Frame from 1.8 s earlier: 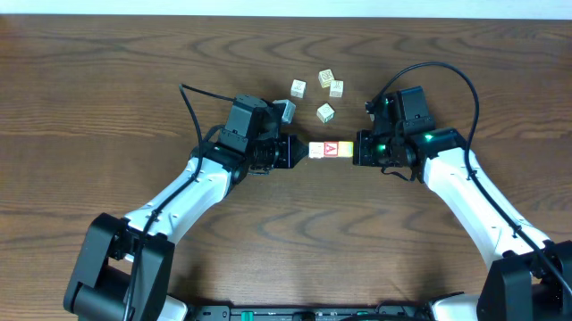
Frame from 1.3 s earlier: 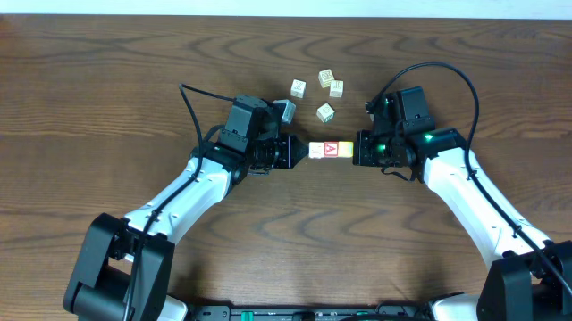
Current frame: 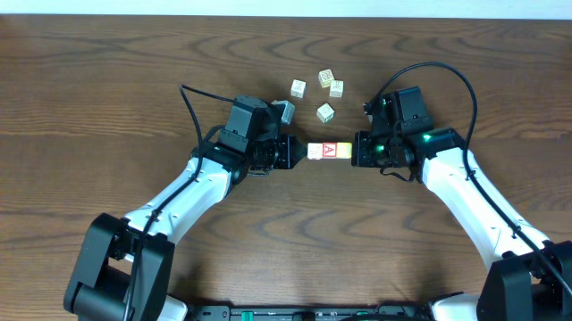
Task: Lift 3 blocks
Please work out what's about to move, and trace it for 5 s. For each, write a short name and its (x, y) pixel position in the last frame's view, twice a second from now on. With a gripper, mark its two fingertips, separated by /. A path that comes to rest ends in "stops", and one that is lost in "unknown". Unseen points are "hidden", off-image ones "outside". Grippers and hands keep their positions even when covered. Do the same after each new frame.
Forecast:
white wooden block: (315, 151) (315, 152) (315, 153) (316, 155) (315, 158) (314, 159) (313, 159) (312, 161) (312, 163) stops
red letter A block: (329, 151) (329, 152) (329, 154) (330, 155) (329, 156) (328, 157) (328, 157) (326, 159) (326, 162) (325, 165) (324, 167)
yellow wooden block: (344, 151) (344, 152) (343, 154) (343, 155) (343, 156) (341, 156) (341, 156) (339, 157) (339, 162) (337, 165) (337, 167)
robot's left gripper: (307, 150)/(308, 150) (307, 151)/(308, 151) (306, 153)/(308, 153) (306, 154)/(307, 154) (309, 156)/(310, 156) (305, 158)/(306, 158) (305, 158)/(306, 158) (305, 161)/(306, 161) (304, 161)/(305, 161) (303, 165)/(305, 165) (303, 168)/(305, 168)
robot's right gripper: (351, 151)/(351, 151) (352, 153)/(352, 153) (350, 156)/(350, 156) (349, 157)/(349, 157) (350, 156)/(350, 156) (348, 157)/(348, 157) (348, 157)/(348, 157) (349, 157)/(349, 157) (346, 165)/(346, 165) stops

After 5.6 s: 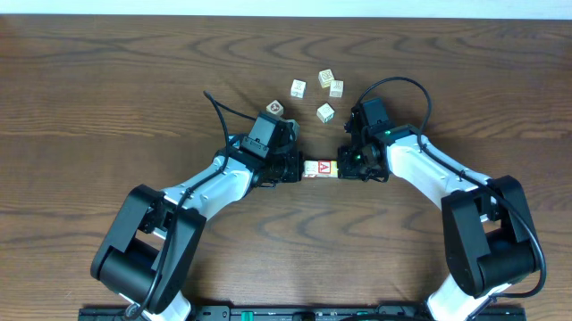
robot's left gripper: (303, 168)/(304, 168) (300, 173)/(302, 173) (300, 174)/(301, 174) (288, 166)/(289, 166) (272, 131)/(274, 131) (190, 136)/(205, 137) (143, 169)/(184, 169) (136, 170)/(179, 169) (134, 169)/(178, 167) (112, 124)/(163, 125) (131, 170)/(172, 169)
robot's right gripper: (343, 170)/(343, 170) (341, 172)/(341, 172) (343, 176)/(343, 176) (357, 175)/(357, 175) (360, 110)/(365, 110) (359, 67)/(403, 65) stops

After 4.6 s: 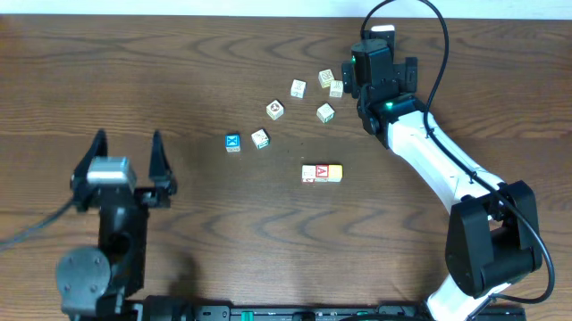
robot's left gripper: (107, 135)/(156, 134) (133, 174)/(172, 172) (129, 189)/(163, 180) stops
robot's right gripper: (360, 64)/(405, 62) (360, 64)/(405, 62) (360, 64)/(405, 62) (360, 64)/(405, 62) (361, 68)/(405, 66) (412, 83)/(474, 81) (526, 114)/outside (463, 161)/(525, 166) (437, 171)/(492, 173) (416, 176)/(465, 176) (410, 182)/(457, 183)

